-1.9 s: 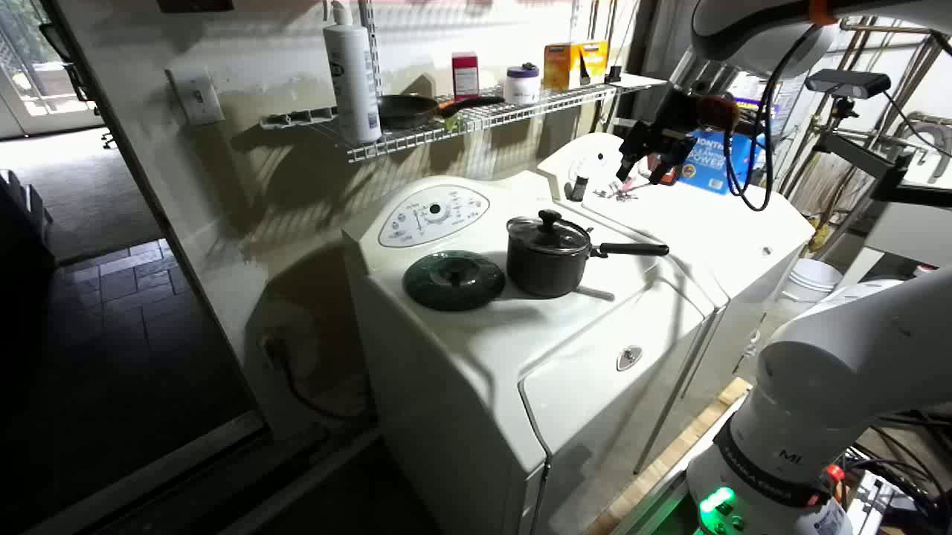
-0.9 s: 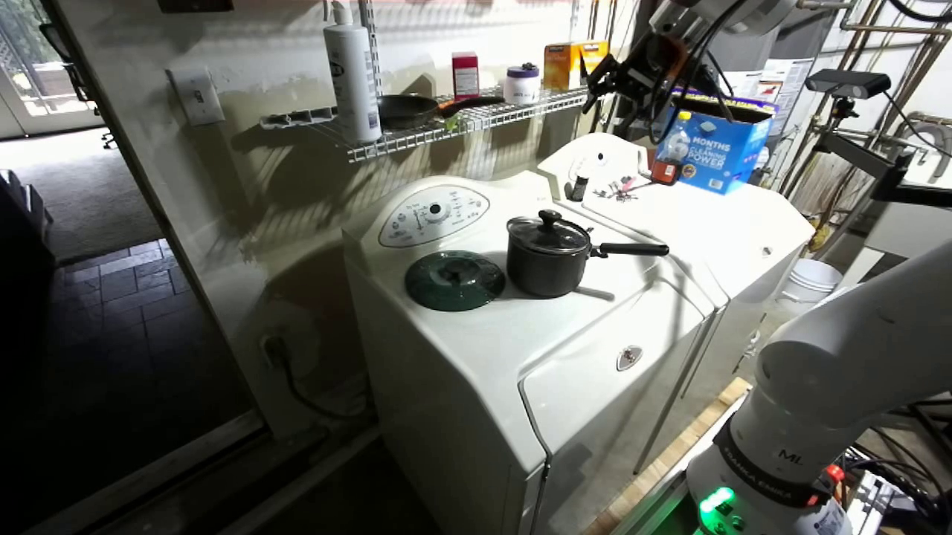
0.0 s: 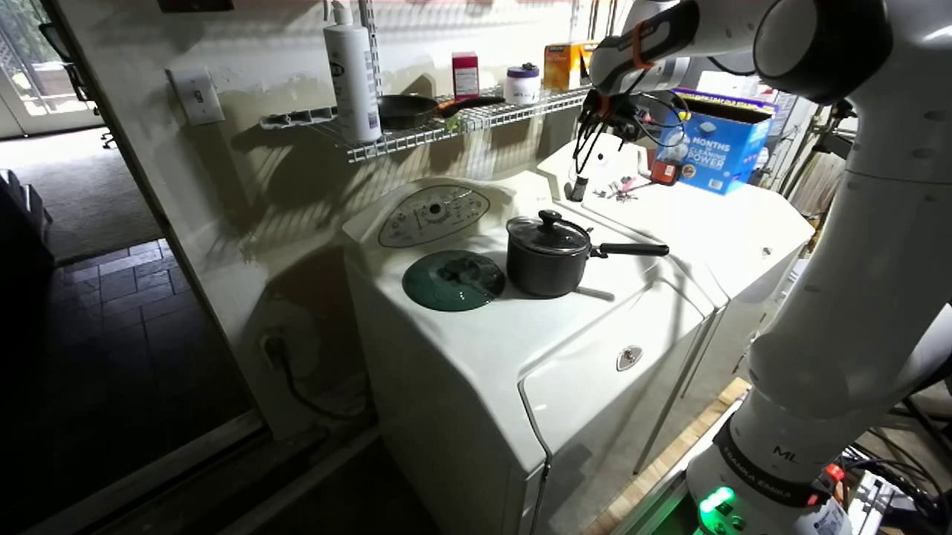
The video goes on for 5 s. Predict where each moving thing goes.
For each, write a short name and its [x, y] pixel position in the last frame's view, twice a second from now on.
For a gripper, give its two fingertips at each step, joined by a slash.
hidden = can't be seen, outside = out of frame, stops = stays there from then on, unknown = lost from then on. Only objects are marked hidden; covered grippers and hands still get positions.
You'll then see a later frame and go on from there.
gripper: [618, 148]/[587, 137] [644, 174]/[611, 171] [650, 187]/[617, 190] [642, 204]/[608, 205] [627, 225]/[595, 222] [612, 228]/[582, 220] [604, 229]/[579, 220] [595, 234]/[584, 230] stops

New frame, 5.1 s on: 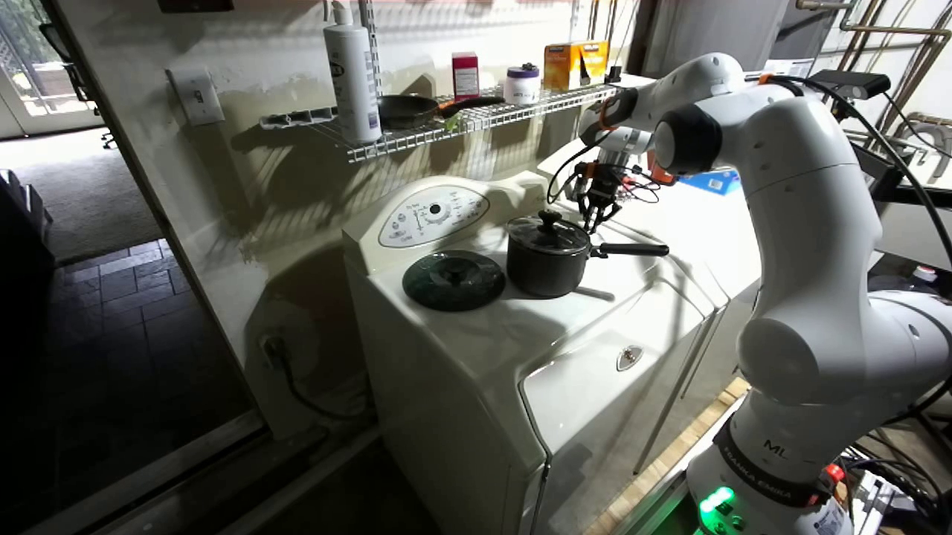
metal spoon: [582, 239] [582, 239] [588, 233] [594, 220] [600, 207] [593, 202] [585, 198] [577, 190] [577, 177] [581, 175] [587, 182]
gripper: [594, 233]/[587, 231] [595, 233]/[589, 231] [603, 226]/[597, 224] [608, 214]/[602, 212] [616, 197]/[609, 195] [615, 184]/[608, 181] [606, 177]/[599, 174] [599, 165]/[592, 161] [602, 145]/[595, 142] [604, 143]/[597, 139] [611, 143]/[603, 141]

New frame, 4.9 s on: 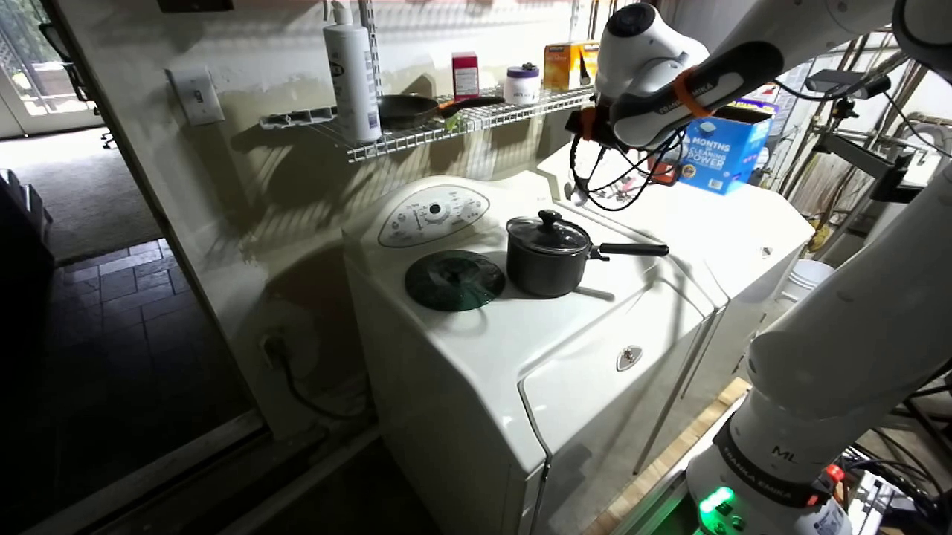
metal spoon: [586, 181] [589, 185] [585, 186] [581, 186] [575, 190] [574, 196] [572, 199] [571, 201] [570, 203] stops
gripper: [610, 145]/[602, 142] [611, 142]/[603, 140] [602, 143]/[594, 141] [594, 141]/[585, 140] [590, 143]/[581, 141] [588, 148]/[579, 146] [587, 152]/[578, 150] stops

